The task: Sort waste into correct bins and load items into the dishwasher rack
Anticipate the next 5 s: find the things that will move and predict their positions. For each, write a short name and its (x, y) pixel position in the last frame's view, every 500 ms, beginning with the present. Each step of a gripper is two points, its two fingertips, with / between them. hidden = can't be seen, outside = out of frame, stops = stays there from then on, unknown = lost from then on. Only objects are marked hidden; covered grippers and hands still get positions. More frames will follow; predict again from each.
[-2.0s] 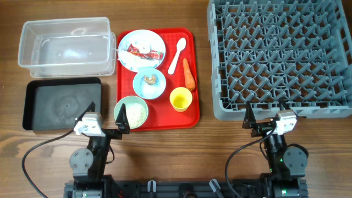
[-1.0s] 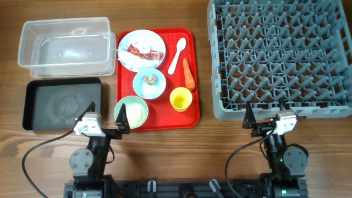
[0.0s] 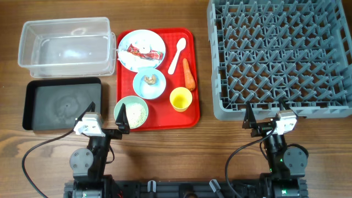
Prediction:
red wrapper: (145, 53) (145, 53) (145, 53) (145, 53) (145, 53) (145, 53) (145, 53) (145, 54) hidden (74, 29) hidden
crumpled white napkin: (136, 57) (136, 57) (136, 57) (136, 57) (136, 57) (136, 57) (138, 58) (141, 58) (141, 53) hidden (72, 58)
robot's left gripper: (94, 103)/(122, 104) (94, 102)/(122, 103) (92, 96)/(122, 98) (99, 59)/(130, 57) (131, 55)/(156, 50) (121, 25)/(148, 9) (128, 57)/(147, 42) (131, 64)/(150, 51) (139, 57)/(140, 56) (98, 11)/(98, 11) (62, 55)/(77, 36)
robot's right gripper: (248, 102)/(279, 98) (252, 99)/(284, 95) (265, 93)/(303, 89) (259, 62)/(296, 53) (242, 52)/(272, 41) (241, 57)/(270, 46) (235, 69)/(261, 63) (232, 72)/(258, 68) stops

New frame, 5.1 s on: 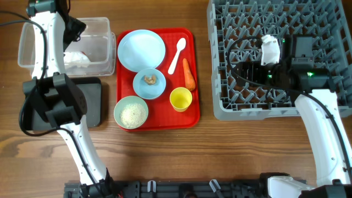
light blue bowl: (149, 84) (149, 84) (149, 84) (149, 84) (149, 84) (150, 77) (151, 71) (151, 64) (105, 79) (64, 91) (42, 96)
brown food scrap: (150, 80) (150, 80) (150, 80) (150, 80) (150, 80) hidden hidden hidden hidden (65, 95) hidden
robot's left gripper: (61, 55)/(78, 35) (58, 37)/(78, 20) (110, 47)/(131, 41) (147, 60)/(177, 60) (157, 79)/(175, 79) (161, 88)/(170, 88) (163, 86)/(163, 86) (168, 62)/(168, 62) (94, 66)/(94, 66) (69, 84)/(69, 84) (38, 90)/(38, 90)

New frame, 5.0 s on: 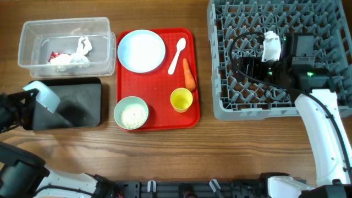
light blue bowl: (42, 96) (46, 92) (57, 86) (101, 71) (144, 57) (155, 79) (157, 82) stops
robot's left gripper: (38, 90)/(38, 90) (35, 86)/(35, 86) (22, 88)/(22, 88) (60, 47)/(60, 47) (155, 56)/(155, 56) (170, 84)/(170, 84) (154, 85)/(163, 87) (142, 99)/(159, 101) (147, 121)/(153, 121) (152, 111)/(155, 111) (149, 113)/(149, 113)

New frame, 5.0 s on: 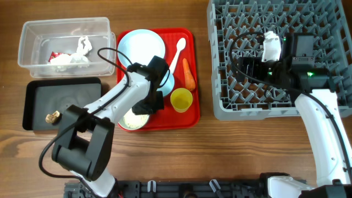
light green bowl: (133, 113) (104, 95) (77, 86) (73, 83) (68, 84) (58, 90) (55, 90) (70, 84) (98, 79) (129, 110) (139, 112)
white rice: (135, 116) (104, 97) (76, 93) (71, 103) (72, 107) stops
robot's left gripper: (150, 113)/(150, 113) (129, 80)/(129, 80) (78, 73)/(78, 73) (66, 76)/(66, 76) (63, 73)/(63, 73) (46, 81)/(46, 81) (42, 83)/(42, 83) (43, 81)/(43, 81) (103, 72)/(103, 72) (143, 105)/(143, 105) (146, 111)/(160, 109)

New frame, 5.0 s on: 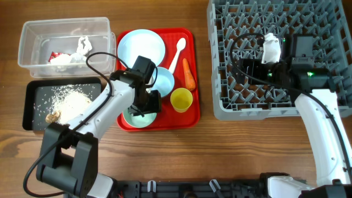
yellow cup: (181, 100) (181, 100) (181, 100) (182, 93) (184, 62) (186, 48) (189, 47) (202, 50) (246, 68) (256, 92) (250, 95)
robot's left gripper: (146, 112)/(160, 110) (154, 81)/(172, 80) (165, 92)/(182, 94) (171, 95)/(171, 95) (179, 62)/(179, 62) (180, 52)/(180, 52) (187, 56)/(187, 56) (186, 56)/(186, 54) (179, 60)/(182, 57) (159, 71)/(165, 69) (154, 71)/(162, 69)
robot's right gripper: (231, 68)/(256, 69) (231, 66)/(256, 66) (231, 66)/(256, 66) (231, 67)/(256, 67) (220, 59)/(239, 57) (194, 63)/(203, 47) (185, 57)/(194, 45) (200, 50)/(207, 42) (254, 68)/(273, 73) (247, 88)/(267, 92) (241, 79)/(269, 84)

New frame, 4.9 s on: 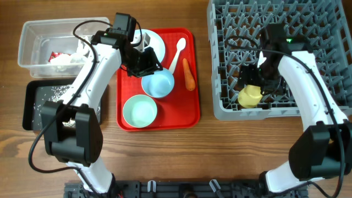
orange carrot: (189, 75) (189, 75) (189, 75) (189, 75) (188, 75) (185, 76) (145, 54) (76, 95) (72, 109) stops
robot's left gripper: (155, 71)/(162, 69) (147, 69)/(156, 68) (179, 72)/(195, 75) (183, 69)/(198, 70) (180, 76)/(191, 73) (183, 74)/(187, 74) (142, 45)/(147, 43) (54, 93)/(57, 89) (68, 118)/(75, 103) (95, 78)/(110, 70) (149, 89)/(162, 91)
robot's right gripper: (241, 85)/(268, 91) (209, 56)/(232, 57) (249, 50)/(274, 60) (251, 55)/(276, 64) (251, 57)/(276, 65) (250, 58)/(276, 66) (250, 58)/(276, 65) (249, 56)/(276, 64) (249, 56)/(276, 64) (246, 52)/(272, 60) (229, 51)/(255, 57)

